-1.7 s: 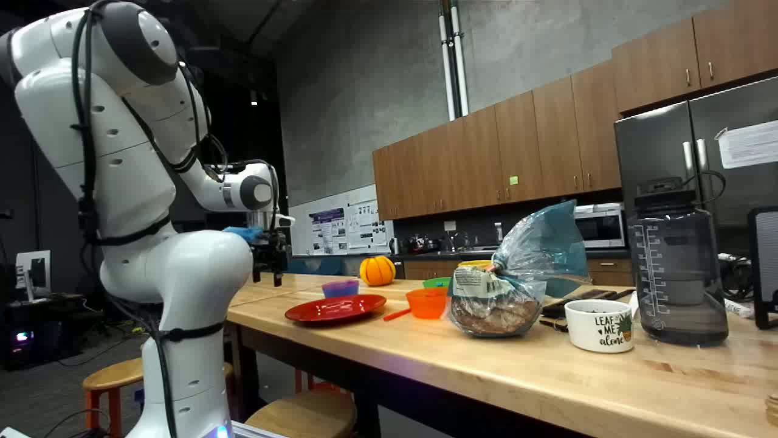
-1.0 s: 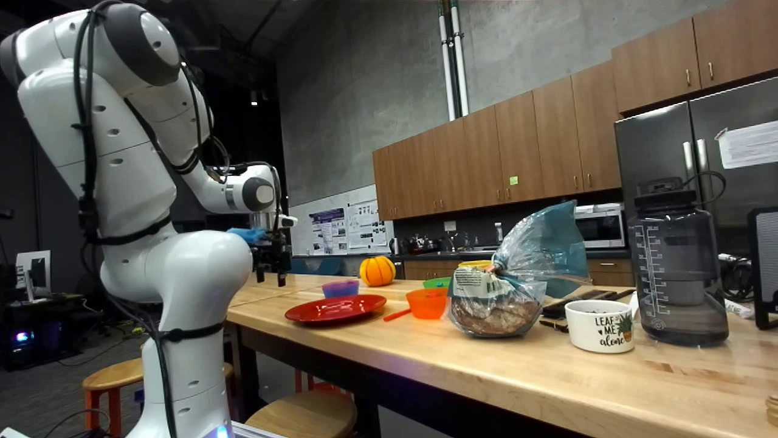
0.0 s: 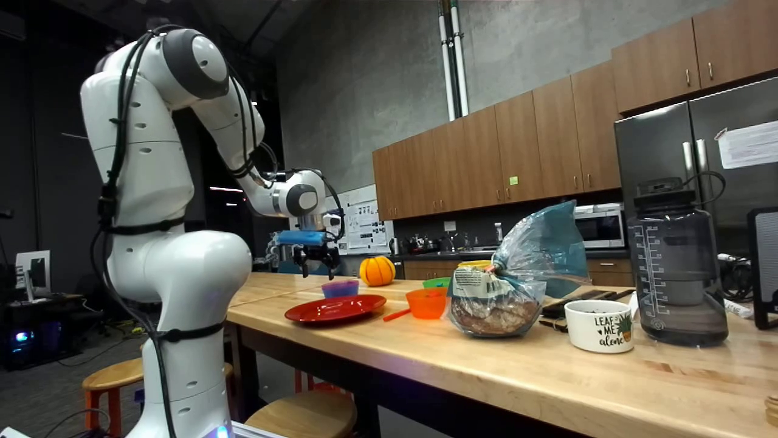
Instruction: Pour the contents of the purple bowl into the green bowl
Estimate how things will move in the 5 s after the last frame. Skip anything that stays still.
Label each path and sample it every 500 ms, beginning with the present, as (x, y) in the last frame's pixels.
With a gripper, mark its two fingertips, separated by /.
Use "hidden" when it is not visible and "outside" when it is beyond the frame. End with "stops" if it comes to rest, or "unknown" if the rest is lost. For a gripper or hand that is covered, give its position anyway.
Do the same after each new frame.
purple bowl: (340, 290) (340, 290) (340, 290) (340, 290) (340, 290) (348, 288) (360, 285) (380, 276) (399, 266) (408, 262) (416, 259)
gripper: (331, 279)/(307, 277) (332, 280)/(308, 278) (332, 280)/(308, 278) (334, 284)/(310, 282) (332, 291)/(318, 290) (332, 290)/(329, 290) (346, 281)/(345, 281) (368, 275)/(366, 275) (385, 264)/(383, 264) (392, 257)/(391, 257) (401, 253)/(400, 253)

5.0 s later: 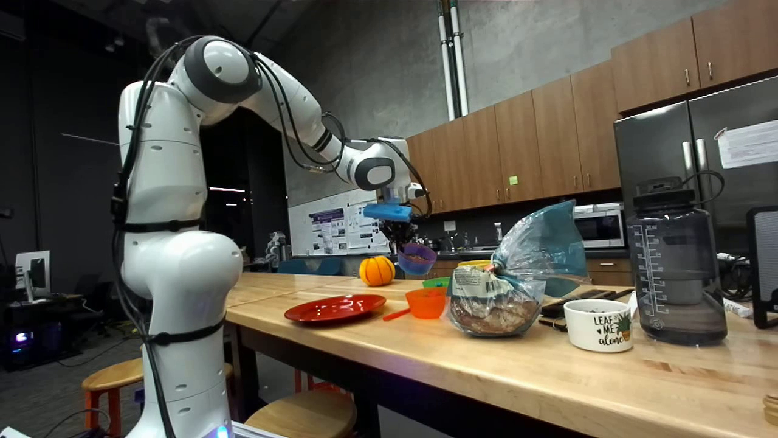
purple bowl: (416, 259) (422, 257) (427, 256) (428, 257) (434, 258) (436, 257) (437, 256) (439, 254) (441, 251) (441, 248) (441, 244)
gripper: (401, 253)/(400, 253) (410, 250)/(408, 249) (413, 247)/(411, 246) (415, 246)/(414, 245) (422, 246)/(421, 244) (424, 243)/(422, 242) (423, 241)/(422, 240) (425, 239)/(423, 237) (427, 236)/(425, 234) (427, 234)/(426, 233) (428, 227)/(426, 226)

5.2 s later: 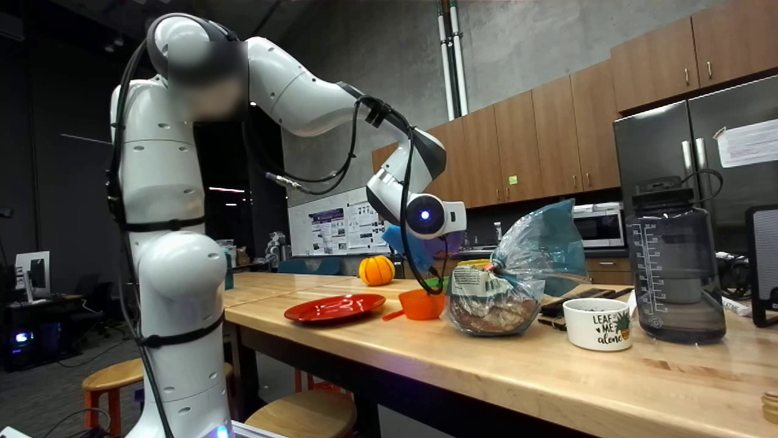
purple bowl: (441, 242) (441, 240) (440, 237) (440, 238) (438, 237) (419, 236) (400, 235) (382, 244) (363, 254) (347, 263) (340, 269)
gripper: (427, 224)/(426, 223) (425, 221)/(424, 220) (425, 221)/(423, 219) (426, 219)/(424, 218) (425, 222)/(424, 221) (410, 217)/(408, 216) (383, 229)/(382, 229) (365, 249)/(363, 248) (346, 253)/(344, 252) (336, 258)/(334, 258) (328, 268)/(327, 268)

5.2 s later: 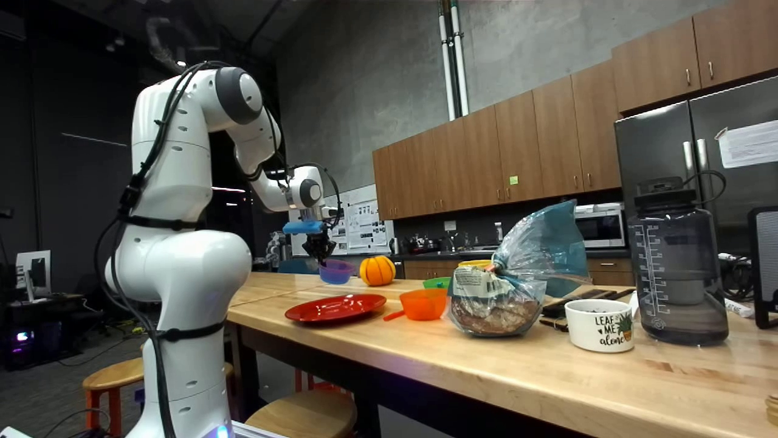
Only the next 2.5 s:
purple bowl: (337, 271) (333, 279) (332, 288) stops
gripper: (324, 268)/(323, 268) (322, 275)/(321, 275) (322, 281)/(316, 281) (324, 270)/(306, 268) (327, 265)/(305, 260) (330, 264)/(309, 259)

